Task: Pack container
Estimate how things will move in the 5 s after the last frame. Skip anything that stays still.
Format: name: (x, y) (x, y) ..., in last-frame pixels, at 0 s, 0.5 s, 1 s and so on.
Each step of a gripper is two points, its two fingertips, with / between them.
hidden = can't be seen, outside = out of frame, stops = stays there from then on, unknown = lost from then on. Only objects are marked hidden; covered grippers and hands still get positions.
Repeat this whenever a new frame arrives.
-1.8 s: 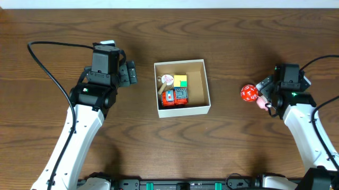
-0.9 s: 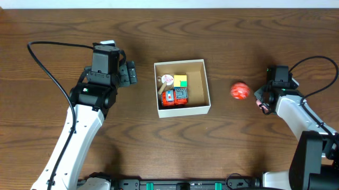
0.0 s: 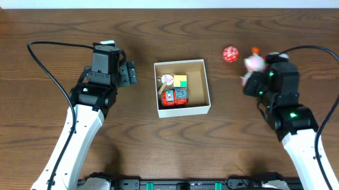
red lettered ball die: (230, 54) (247, 43) (262, 42) (275, 43) (291, 51) hidden hidden (286, 78) (282, 81) (279, 84) (276, 87)
pink and white animal figurine: (254, 67) (205, 74) (195, 85) (194, 97) stops
right gripper: (247, 74)/(260, 77) (206, 78)/(214, 83) (196, 84)/(202, 91) (193, 91)/(199, 100) (199, 83)/(208, 97) (252, 83)/(284, 86) (269, 77)/(300, 84) (281, 69)/(306, 84) (278, 73)/(298, 87) (275, 77)/(290, 89) (264, 80)/(275, 89)

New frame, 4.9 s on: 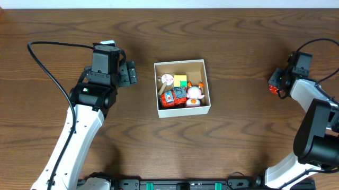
red lettered ball die: (276, 87) hidden hidden hidden hidden hidden (194, 76) stops
right gripper: (272, 81)/(283, 91) (229, 76)/(242, 81) (185, 72)/(201, 71) (183, 75)/(199, 72) (182, 75)/(199, 72) (177, 73)/(209, 64) (203, 61)/(239, 56) (211, 57)/(248, 54) (211, 57)/(248, 54) (216, 61)/(256, 59) (243, 75)/(287, 74)

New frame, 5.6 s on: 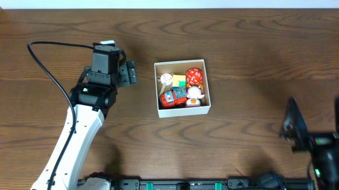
left gripper: (95, 71)/(133, 73) (95, 71)/(133, 73) (95, 71)/(133, 73) (95, 71)/(133, 73) (95, 71)/(133, 73) (95, 71)/(133, 73) (92, 71)/(131, 72) (73, 72)/(117, 65) (35, 139)/(76, 131) (61, 127)/(93, 115) (74, 118)/(103, 105)
right gripper: (292, 97)/(338, 97) (290, 127)/(333, 129) (267, 106)/(301, 108) (254, 102)/(284, 104) (250, 103)/(279, 105) stops

